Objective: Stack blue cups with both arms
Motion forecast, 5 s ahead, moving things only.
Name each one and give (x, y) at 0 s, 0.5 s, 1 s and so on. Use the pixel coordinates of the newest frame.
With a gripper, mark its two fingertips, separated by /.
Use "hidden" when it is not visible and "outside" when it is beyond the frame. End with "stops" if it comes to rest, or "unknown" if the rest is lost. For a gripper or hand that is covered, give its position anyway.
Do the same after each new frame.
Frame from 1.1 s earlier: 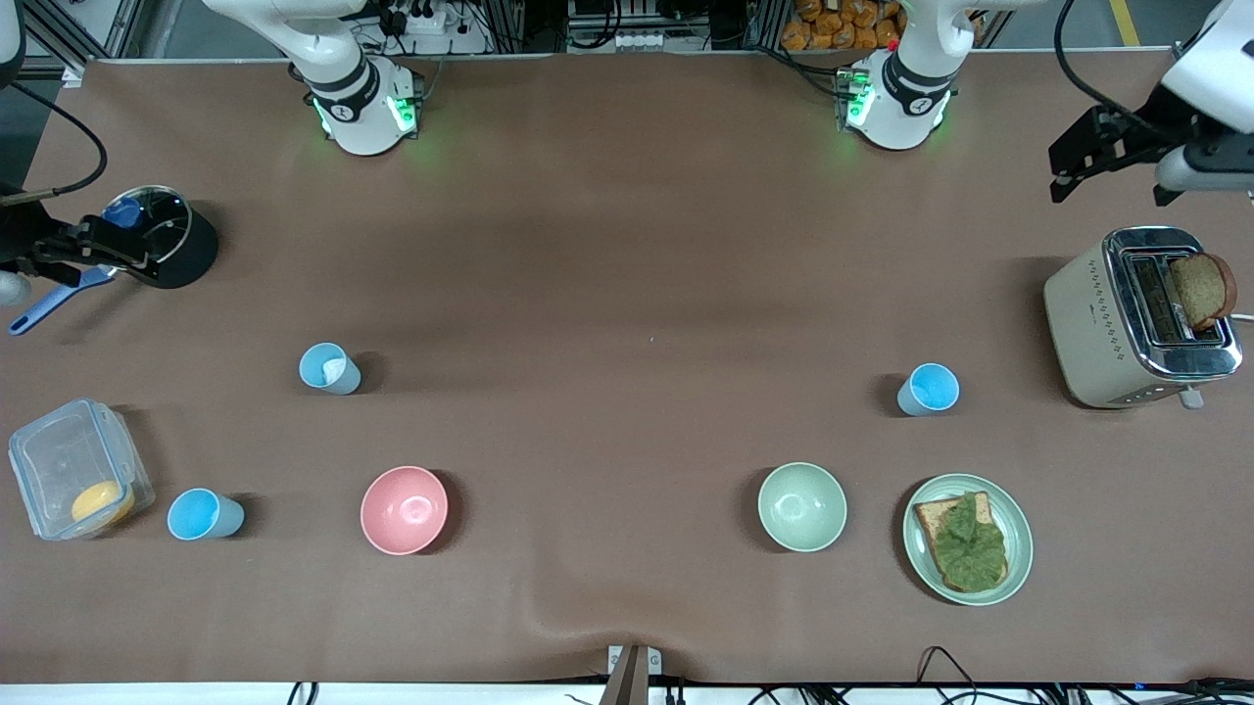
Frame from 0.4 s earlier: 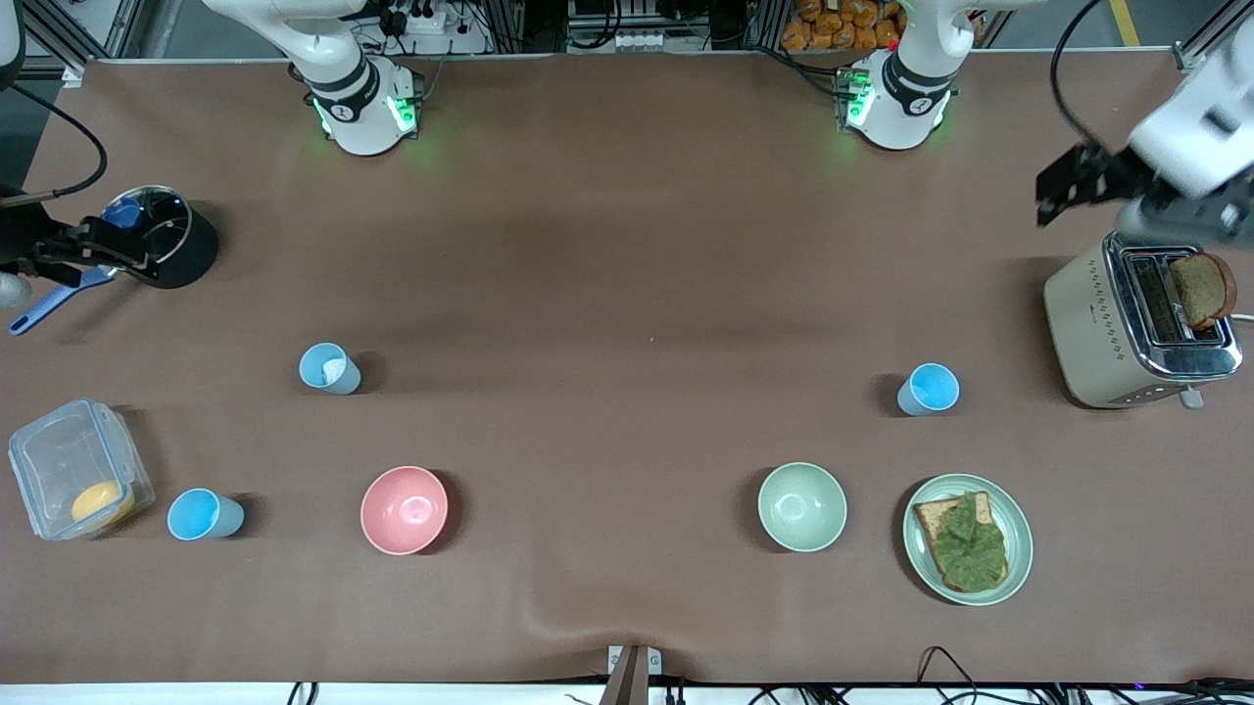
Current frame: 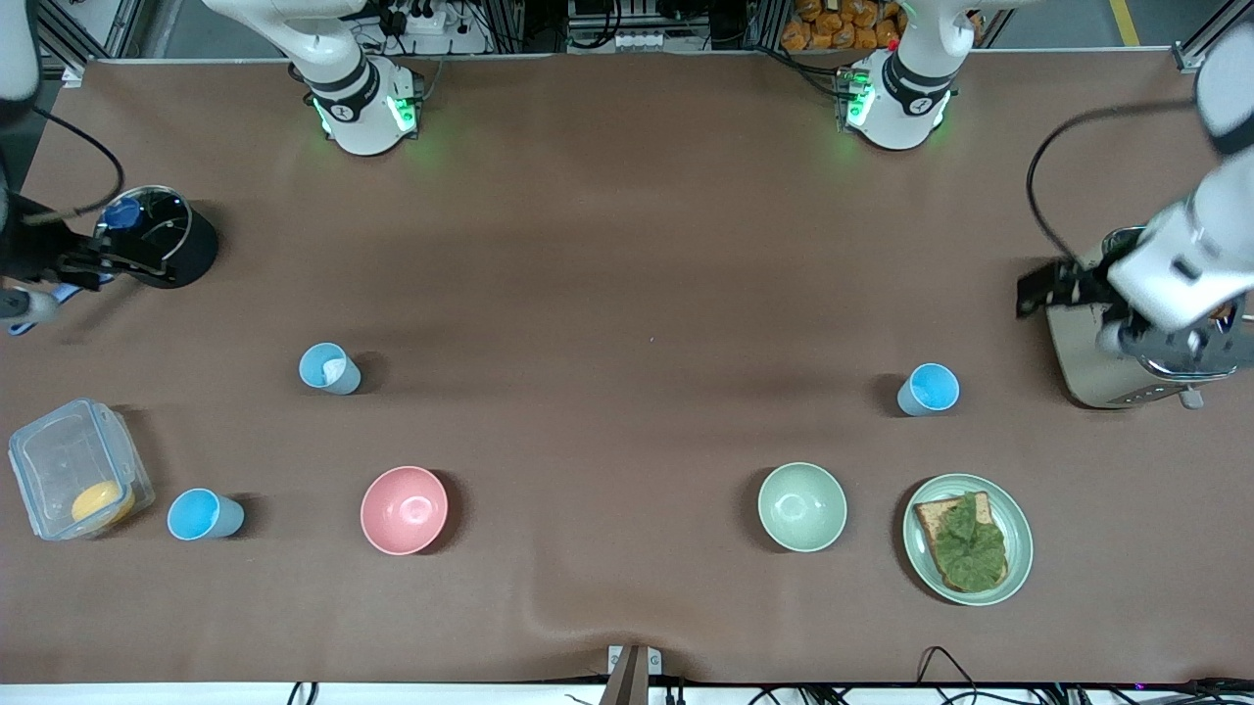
pale blue cup: (329, 368) (329, 368) (329, 368) (329, 368) (329, 368) (328, 362) (348, 344) (432, 323) (532, 319) (621, 315) (621, 315)
bright blue cup: (927, 390) (927, 390) (927, 390) (927, 390) (927, 390) (933, 402) (961, 431) (984, 460) (963, 477) (925, 484) (764, 415)
robot's left gripper: (1021, 312)/(1100, 321) (935, 399)/(995, 403) (947, 409)/(1004, 410) (931, 392)/(984, 393) (931, 389)/(968, 389) (951, 406)/(952, 406) (974, 429)/(975, 429) (1020, 461)/(1020, 460) (1038, 489)/(1037, 487) (919, 478)/(918, 477) (775, 407)/(776, 406)
robot's right gripper: (101, 284)/(170, 277) (170, 314)/(230, 309) (246, 349)/(298, 343) (267, 361)/(317, 357) (294, 367)/(323, 365) (308, 364)/(310, 364) (314, 347)/(315, 346) (435, 308)/(437, 308) (558, 300)/(560, 300) (601, 306)/(611, 309) (532, 292)/(584, 306)

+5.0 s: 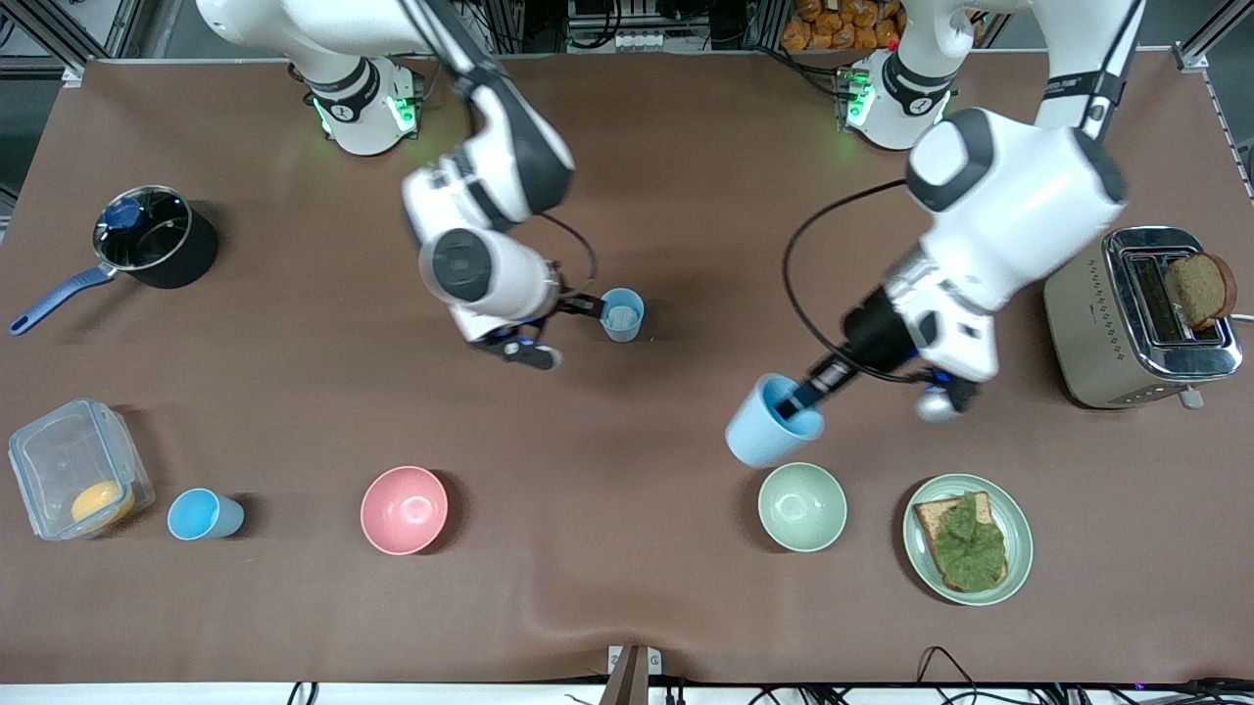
bright blue cup: (772, 421) (687, 355) (623, 306) stops
robot's left gripper: (784, 415)/(785, 415) (692, 340)/(694, 340) (634, 297)/(635, 297) (641, 287)/(643, 287) (628, 291)/(650, 284) (616, 323)/(670, 305) (797, 346)/(866, 326) (970, 316)/(1049, 300) (1101, 284)/(1181, 263) (1080, 205)/(1162, 194) (1029, 218)/(1114, 219)
robot's right gripper: (546, 293)/(593, 306) (356, 313)/(420, 314) (206, 287)/(275, 284) (143, 287)/(211, 287) (97, 268)/(172, 268) stops

